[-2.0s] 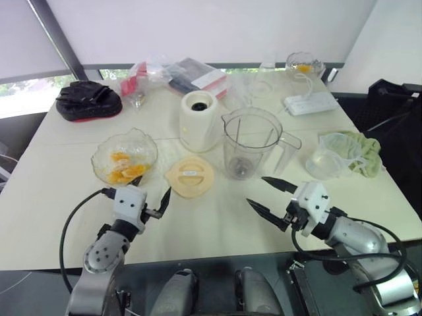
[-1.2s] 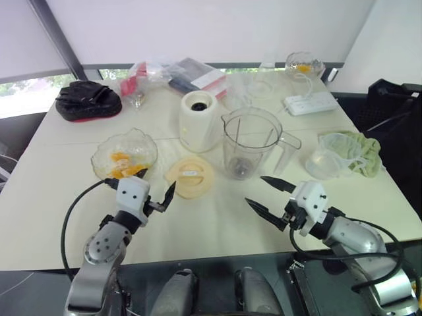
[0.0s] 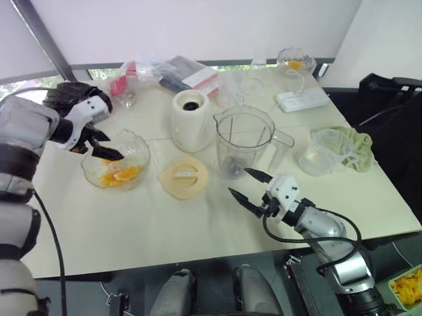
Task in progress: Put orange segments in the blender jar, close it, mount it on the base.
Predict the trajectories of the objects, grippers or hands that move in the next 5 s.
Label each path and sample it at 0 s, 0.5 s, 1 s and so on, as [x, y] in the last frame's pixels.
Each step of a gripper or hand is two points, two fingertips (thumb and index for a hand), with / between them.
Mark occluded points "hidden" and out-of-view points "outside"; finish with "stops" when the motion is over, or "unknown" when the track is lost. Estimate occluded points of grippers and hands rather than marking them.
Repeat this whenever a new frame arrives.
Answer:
peeled orange segment: [127, 174] [127, 173] [131, 171] [130, 171] [132, 167] [134, 165] [131, 130] [179, 123] [227, 116] [243, 141] [241, 152]
clear plastic measuring cup: [326, 153] [326, 153] [328, 153] [326, 153] [326, 153] [326, 153] [326, 153] [329, 154] [333, 156] stops
clear blender jar: [243, 142] [243, 142] [246, 142] [245, 142] [245, 142] [245, 142] [245, 142] [248, 142] [251, 143] stops
left gripper: [110, 140]/[124, 158] [119, 152]/[134, 171] [119, 157]/[132, 176] [119, 165]/[137, 175] [121, 185]/[131, 178] [123, 183]/[131, 174] [137, 138]/[140, 140] [181, 131]/[185, 134] [226, 124]/[229, 128] [250, 112]/[255, 136] [258, 76]/[271, 103]
right gripper: [228, 188]/[243, 169] [228, 189]/[245, 171] [231, 189]/[248, 171] [234, 189]/[251, 171] [235, 187]/[252, 170] [235, 186]/[252, 168] [236, 185]/[253, 167] [245, 186]/[265, 170] [255, 187]/[277, 173] [262, 186]/[287, 175] [262, 186]/[286, 174]

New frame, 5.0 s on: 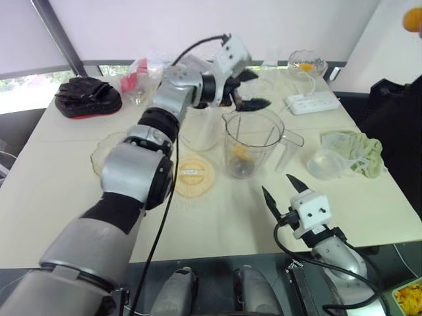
clear plastic measuring cup: [334, 157] [336, 157] [330, 155] [328, 154] [327, 154] [327, 153] [328, 153] [331, 153] [332, 149] [327, 88] [292, 93]
clear blender jar: [252, 143] [252, 143] [247, 142] stops
orange half: [413, 20] [371, 28] [332, 68] [317, 84] [315, 82] [315, 80] [315, 80] [316, 80] [315, 78] stops
left gripper: [258, 76]/[271, 103] [190, 125]/[202, 147] [197, 154]/[213, 176] [197, 167]/[215, 188] [195, 169]/[214, 189] [194, 169]/[213, 190] [193, 169]/[212, 190] [192, 169]/[211, 190] [192, 169]/[211, 190] [196, 167]/[214, 189] [196, 168]/[214, 190]
right gripper: [262, 186]/[286, 174] [308, 176]/[338, 172] [342, 172]/[367, 177] [354, 164]/[374, 170] [352, 159]/[369, 164] [350, 157]/[363, 159] [349, 154]/[357, 155] [351, 151]/[359, 151] [354, 145]/[361, 145] [355, 87]/[362, 86] [317, 82]/[324, 78]
hand on the left: outside [380, 21]/[368, 35] [336, 60]/[331, 69] [318, 76]/[316, 83] [318, 73]/[316, 80] [316, 71]/[317, 78] [316, 71]/[319, 79] [319, 71]/[323, 80] [392, 10]/[390, 22] outside outside

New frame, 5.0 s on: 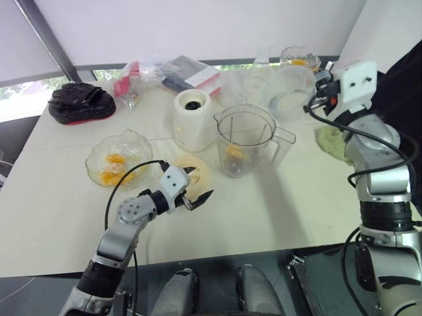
clear plastic measuring cup: [292, 93] [298, 95] [305, 98] [321, 101] [336, 151] [333, 152] stops
left gripper: [196, 168]/[214, 190] [196, 168]/[214, 190] [197, 167]/[215, 190] [197, 167]/[215, 190] [197, 169]/[215, 191] [196, 170]/[213, 193] [195, 171]/[213, 194] [197, 170]/[215, 193] [201, 169]/[219, 192] [194, 163]/[207, 187] [172, 157]/[175, 184]
right gripper: [317, 82]/[324, 78] [324, 85]/[331, 82] [331, 88]/[338, 86] [354, 93]/[361, 91] [362, 157]/[369, 156] [356, 157]/[363, 156] [351, 157]/[362, 157] [348, 160]/[364, 163] [344, 167]/[361, 171] [311, 177]/[326, 174] [255, 190]/[262, 177]
hand on the left: outside outside outside outside [392, 1]/[386, 7] [380, 1]/[375, 6] [377, 1]/[373, 3] outside [395, 0]/[391, 4] [383, 2]/[381, 10] [380, 5]/[380, 17]

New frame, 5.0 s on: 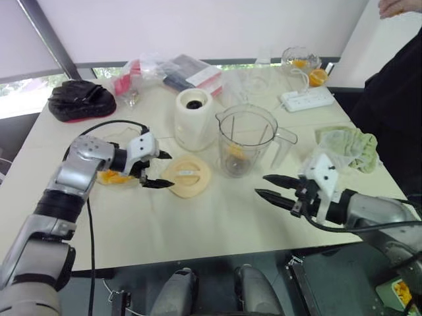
peeled orange segment: [236, 151] [235, 151] [237, 150] [238, 150] [239, 151] [237, 150] [237, 150] [234, 149] [233, 150] [230, 151] [225, 151]
beige blender lid: [187, 176] [186, 176] [187, 175] [189, 174] [189, 172] [182, 161] [175, 130] [181, 113] [190, 103] [230, 96] [236, 104]
clear blender jar: [246, 140] [245, 140] [247, 139] [248, 139] [249, 139] [247, 139] [247, 139] [244, 138] [246, 138] [238, 139] [230, 138]
orange half: [318, 78] [316, 76] [318, 77] [319, 78] [320, 79] [317, 77] [317, 77] [314, 76] [311, 74] stops
left gripper: [172, 157]/[175, 184] [185, 157]/[185, 181] [185, 161]/[186, 175] [189, 165]/[189, 180] [190, 166]/[191, 173] [183, 155]/[185, 163] [176, 122]/[177, 132] [181, 105]/[183, 117] [192, 95]/[193, 107] [233, 89]/[233, 102] [238, 97]/[238, 108]
right gripper: [255, 190]/[262, 177] [246, 188]/[255, 175] [244, 190]/[253, 176] [245, 191]/[255, 178] [251, 190]/[261, 178] [259, 180]/[274, 171] [270, 159]/[303, 152] [268, 147]/[300, 143] [273, 142]/[293, 141] [265, 138]/[280, 138] [258, 134]/[271, 135]
hand on the left: [380, 5]/[380, 17] [369, 17]/[360, 22] [363, 25]/[355, 33] [328, 32]/[324, 38] [316, 42]/[314, 47] [308, 43]/[303, 47] [304, 35]/[309, 45] [301, 37]/[306, 43] [292, 53]/[288, 58] [321, 35]/[320, 43] [347, 48]/[343, 56]

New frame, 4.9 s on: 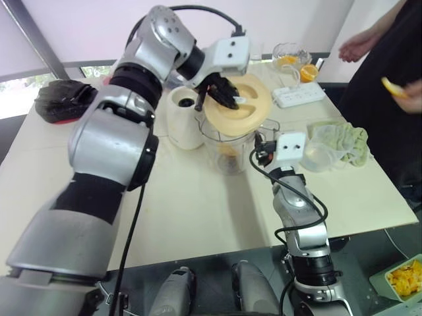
peeled orange segment: [226, 150] [222, 154] [222, 155] [221, 159] [219, 162] [218, 165] [209, 171] [206, 176] [205, 179] stops
beige blender lid: [237, 104] [235, 103] [224, 113] [227, 121] [228, 123] [229, 124] [219, 132] [205, 139] [202, 146] [200, 151] [201, 151]
clear blender jar: [231, 137] [229, 142] [229, 143] [229, 147] [226, 149] [222, 151] [211, 157] [206, 163] [205, 166] stops
orange half: [308, 73] [308, 73] [308, 73] [304, 73] [307, 67] [309, 61] [352, 39] [405, 9] hidden [415, 2] [410, 9]
left gripper: [239, 97]/[238, 109] [236, 95]/[235, 107] [226, 106]/[226, 118] [230, 114]/[228, 126] [231, 115]/[229, 127] [232, 116]/[231, 128] [223, 123]/[221, 135] [210, 130]/[207, 142] [206, 138]/[203, 149] [204, 144]/[201, 155] [204, 143]/[204, 154]
right gripper: [257, 133]/[270, 135] [260, 136]/[272, 136] [260, 137]/[273, 138] [259, 145]/[273, 144] [256, 146]/[269, 145] [252, 147]/[266, 146] [241, 151]/[253, 147] [236, 148]/[248, 145] [235, 150]/[247, 145] stops
hand on the left: [343, 45]/[339, 55] [365, 59]/[358, 63] [388, 48]/[381, 53] [336, 61]/[327, 68] [326, 57]/[320, 67] [316, 54]/[313, 65] [357, 30]/[342, 48] [397, 6]/[384, 14] [407, 1]/[398, 6] [405, 1]/[396, 4] [399, 4]/[388, 10]
hand on the right: [404, 89]/[393, 96] outside outside outside outside [414, 84]/[398, 96] [398, 27]/[379, 49] outside outside outside [415, 8]/[403, 22]

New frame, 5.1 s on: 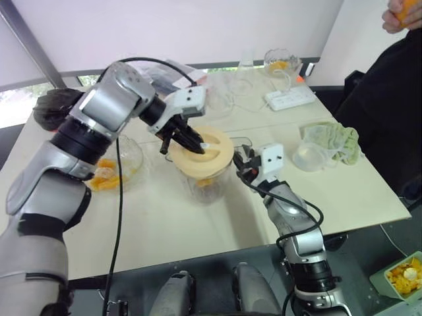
peeled orange segment: [205, 180] [207, 180] [208, 179] [211, 171] [217, 160] [225, 91] [197, 80] [186, 80] [179, 81] [181, 80] [177, 80]
beige blender lid: [201, 151] [204, 149] [204, 148] [208, 139] [216, 123] [223, 23] [190, 14] [181, 16] [170, 18] stops
clear blender jar: [205, 167] [208, 167] [208, 167] [212, 158] [219, 145] [226, 68] [194, 59] [184, 60] [176, 63] stops
orange half: [408, 11] [415, 11] [419, 3] hidden hidden hidden hidden hidden hidden hidden hidden
left gripper: [204, 142]/[204, 153] [204, 142]/[208, 150] [204, 130]/[213, 149] [186, 127]/[200, 144] [153, 126]/[173, 140] [153, 160]/[173, 170] [146, 167]/[168, 174] [141, 170]/[164, 178] [137, 172]/[162, 179] [137, 173]/[162, 181] [140, 174]/[165, 181]
right gripper: [233, 151]/[244, 145] [235, 148]/[245, 143] [235, 147]/[246, 142] [240, 140]/[251, 134] [249, 128]/[258, 120] [263, 36]/[271, 30] [227, 36]/[234, 30] [217, 40]/[224, 35] [209, 43]/[216, 38] [208, 43]/[217, 38] [205, 44]/[215, 39]
hand on the left: [398, 5]/[387, 11] [407, 8]/[394, 13] [411, 4]/[400, 8] [416, 11]/[407, 16] [421, 24]/[417, 31] outside outside outside outside outside outside
hand on the right: [415, 8]/[403, 22] [421, 13]/[412, 24] outside outside outside outside outside outside outside outside outside

